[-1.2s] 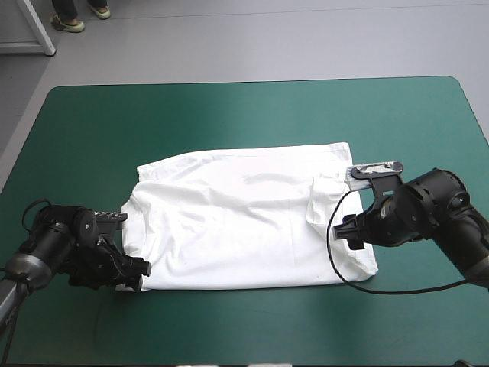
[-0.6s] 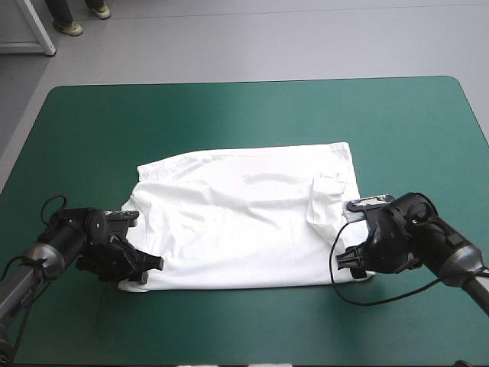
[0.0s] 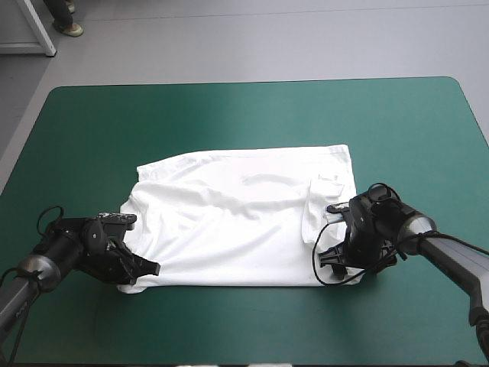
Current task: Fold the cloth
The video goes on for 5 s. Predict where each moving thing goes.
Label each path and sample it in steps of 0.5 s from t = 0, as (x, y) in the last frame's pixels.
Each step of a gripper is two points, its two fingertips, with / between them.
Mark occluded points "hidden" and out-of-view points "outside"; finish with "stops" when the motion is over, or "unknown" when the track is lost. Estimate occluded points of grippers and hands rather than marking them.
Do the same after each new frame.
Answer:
white cloth: (244, 219) (242, 218) (237, 194) (238, 180) (241, 176) (242, 175) (242, 175) (242, 175) (241, 175) (239, 175) (237, 169)
left gripper: (133, 283)/(128, 282) (133, 280)/(128, 279) (132, 228)/(127, 227) (141, 184)/(136, 183) (150, 154)/(135, 152) (174, 148)/(156, 147) (223, 169)/(218, 168) (240, 182)/(235, 181) (241, 185)/(237, 184) stops
right gripper: (338, 278)/(369, 274) (342, 275)/(348, 274) (346, 223)/(352, 222) (334, 181)/(340, 180) (321, 150)/(339, 149) (336, 137)/(372, 138) (356, 143)/(395, 148) (342, 158)/(380, 165) (330, 169)/(359, 176) (326, 170)/(340, 174) (322, 156)/(325, 158)

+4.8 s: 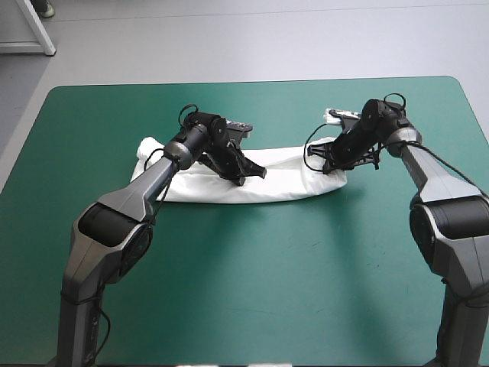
white cloth: (237, 174) (234, 162) (229, 158) (221, 157) (202, 165) (191, 174) (191, 174) (192, 175) (209, 173) (316, 174) (365, 176)
left gripper: (241, 185)/(237, 184) (247, 184)/(243, 183) (244, 181)/(239, 180) (188, 192)/(183, 191) (122, 227)/(117, 226) (109, 246)/(104, 246) stops
right gripper: (323, 171)/(327, 173) (309, 135)/(313, 138) (293, 123)/(297, 126) (267, 118)/(271, 121) (201, 137)/(210, 139) (187, 149)/(212, 149) (216, 156)/(248, 156) (224, 181)/(246, 182) (246, 176)/(251, 177) (358, 180)/(363, 181) (407, 188)/(422, 191)

